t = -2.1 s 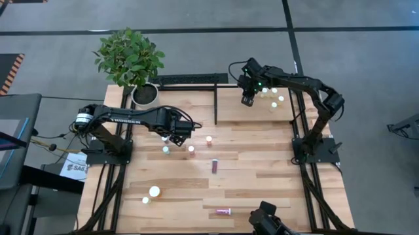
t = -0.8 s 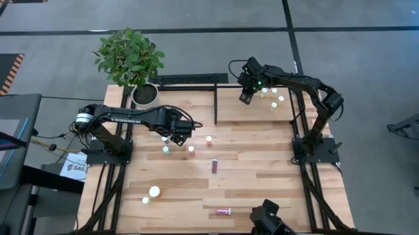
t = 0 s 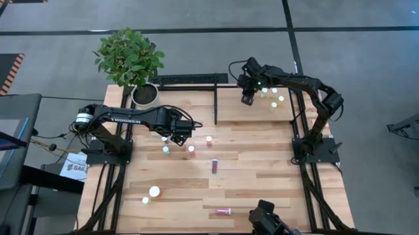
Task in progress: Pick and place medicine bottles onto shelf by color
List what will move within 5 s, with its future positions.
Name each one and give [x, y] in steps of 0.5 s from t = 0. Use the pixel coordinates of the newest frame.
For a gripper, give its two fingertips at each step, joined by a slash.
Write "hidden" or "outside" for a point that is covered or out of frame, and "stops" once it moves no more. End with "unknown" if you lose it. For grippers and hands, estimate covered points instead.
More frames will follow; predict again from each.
robot's right gripper: [242, 95]/[244, 90] [241, 95]/[242, 91] [241, 95]/[242, 91] [241, 96]/[242, 91] [241, 96]/[241, 91] [240, 95]/[241, 90] [238, 96]/[238, 92] [238, 96]/[239, 92] [239, 98]/[240, 90] [244, 95]/[245, 87] [245, 106]/[247, 100]

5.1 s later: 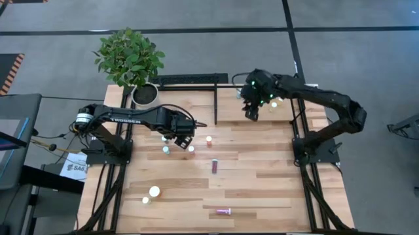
robot's left gripper: [170, 132]/[179, 138] [170, 144]/[177, 153] [163, 152]/[168, 163] [178, 146]/[184, 157] [172, 147]/[177, 159] stops
robot's right gripper: [241, 111]/[243, 104] [217, 144]/[216, 136] [211, 148]/[210, 142] [213, 136]/[212, 131] [210, 138]/[210, 129] [207, 140]/[208, 132] [207, 141]/[208, 132] [207, 142]/[208, 134] [227, 141]/[221, 135] [224, 138]/[218, 134] [221, 138]/[216, 135]

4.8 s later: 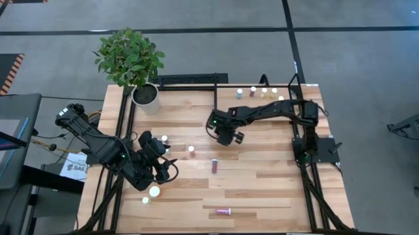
orange bottle with white cap: hidden hidden hidden [207, 121] [212, 120] [218, 112] [219, 103] [219, 103] [219, 107] [220, 114] [223, 151]
robot's left gripper: [171, 147]/[177, 159] [171, 149]/[177, 160] [172, 146]/[178, 158] [181, 143]/[184, 157] [191, 117]/[199, 128] [210, 110]/[217, 124] [217, 101]/[224, 114] [219, 102]/[224, 111] [222, 107]/[224, 111] [221, 116]/[223, 120] [219, 156]/[219, 159]
robot's right gripper: [222, 138]/[217, 135] [219, 139]/[216, 136] [216, 128]/[213, 124] [209, 123]/[209, 117] [209, 131]/[208, 124] [216, 114]/[216, 107] [217, 106]/[217, 100] [217, 107]/[216, 100] [218, 109]/[217, 102] [243, 119]/[242, 108] [238, 141]/[239, 133]

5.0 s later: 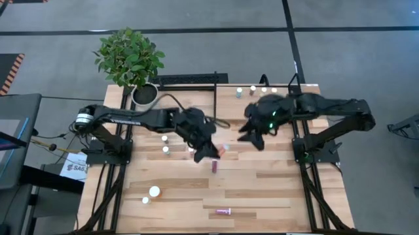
orange bottle with white cap: [223, 151] [223, 154] [222, 155] [221, 155] [221, 154] [221, 151] [223, 152] [225, 152] [232, 146] hidden hidden
robot's left gripper: [219, 156]/[219, 159] [220, 158]/[219, 161] [221, 158]/[220, 161] [220, 160]/[219, 163] [221, 157]/[220, 160] [222, 154]/[222, 157] [222, 153]/[222, 157] [223, 151]/[222, 156] [224, 140]/[224, 147] [223, 127]/[225, 132] [222, 119]/[225, 124]
robot's right gripper: [238, 141]/[239, 133] [229, 157]/[229, 148] [224, 157]/[224, 148] [223, 148]/[225, 140] [223, 152]/[224, 143] [221, 151]/[222, 144] [222, 150]/[223, 145] [222, 150]/[223, 146] [232, 143]/[233, 139] [248, 110]/[250, 105] [250, 100]/[253, 96]

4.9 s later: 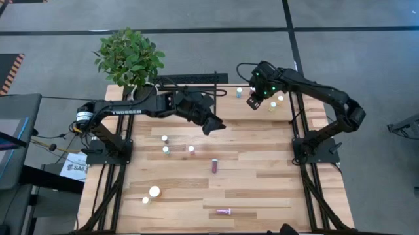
robot's left gripper: [222, 121]/[225, 126] [222, 117]/[225, 121] [222, 117]/[225, 121] [222, 117]/[225, 121] [222, 117]/[225, 121] [218, 120]/[222, 125] [209, 138]/[213, 143] [187, 142]/[193, 149] [187, 150]/[194, 157] [192, 161]/[198, 167] [187, 158]/[195, 163]
robot's right gripper: [251, 100]/[254, 97] [246, 100]/[249, 97] [246, 102]/[249, 99] [244, 101]/[247, 98] [244, 102]/[249, 96] [246, 100]/[252, 93] [251, 118]/[256, 111] [254, 139]/[258, 132] [255, 137]/[259, 129] [254, 135]/[257, 126] [253, 129]/[256, 121]

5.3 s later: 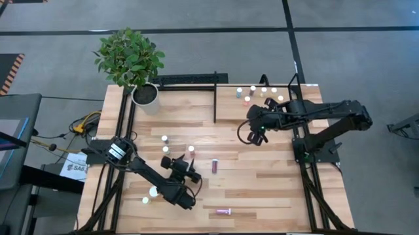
robot's left gripper: [185, 154]/[193, 158] [184, 153]/[192, 157] [184, 156]/[191, 159] [188, 160]/[195, 166] [183, 162]/[190, 167] [177, 162]/[184, 167] [176, 162]/[183, 168] stops
robot's right gripper: [249, 125]/[253, 117] [247, 118]/[252, 111] [229, 124]/[232, 117] [216, 136]/[217, 128] [197, 144]/[197, 137] [192, 148]/[192, 138] [189, 150]/[190, 141] [187, 154]/[189, 144] [188, 155]/[190, 146] [189, 154]/[190, 148] [191, 150]/[192, 145]

